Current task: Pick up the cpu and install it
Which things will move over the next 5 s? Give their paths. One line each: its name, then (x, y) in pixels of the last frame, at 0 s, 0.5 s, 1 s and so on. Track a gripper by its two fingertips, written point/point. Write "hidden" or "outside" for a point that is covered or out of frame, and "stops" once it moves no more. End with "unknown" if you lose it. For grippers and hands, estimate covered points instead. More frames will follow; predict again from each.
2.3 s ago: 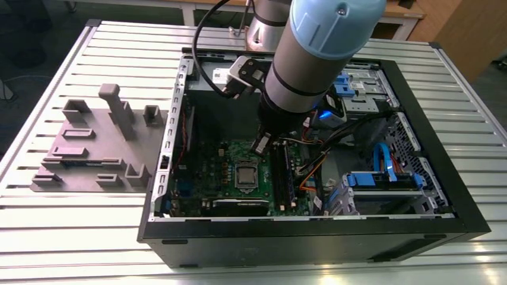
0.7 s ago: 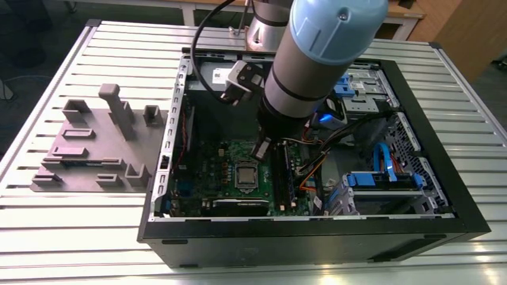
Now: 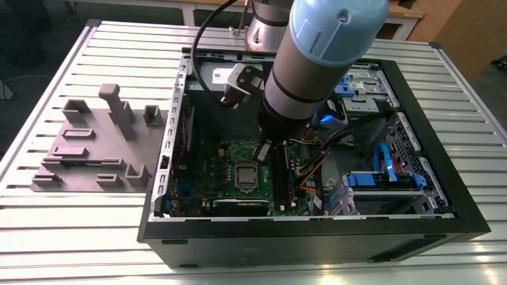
gripper: (265, 152)/(265, 152) (264, 153)/(264, 153) (264, 154)/(264, 154) (264, 155)/(264, 156) (264, 157)/(264, 157) (264, 158)/(264, 159) (264, 159)/(264, 159) (264, 159)/(264, 159) (265, 161)/(265, 161) stops

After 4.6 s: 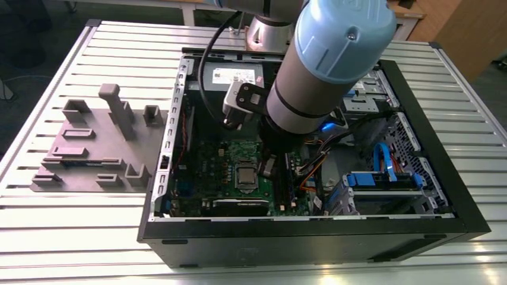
gripper: (265, 164)/(264, 164) (264, 165)/(264, 165) (264, 166)/(264, 166) (264, 167)/(264, 167) (265, 168)/(265, 168) (265, 168)/(265, 168) (265, 169)/(265, 169) (265, 170)/(265, 171) (264, 172)/(264, 172) stops

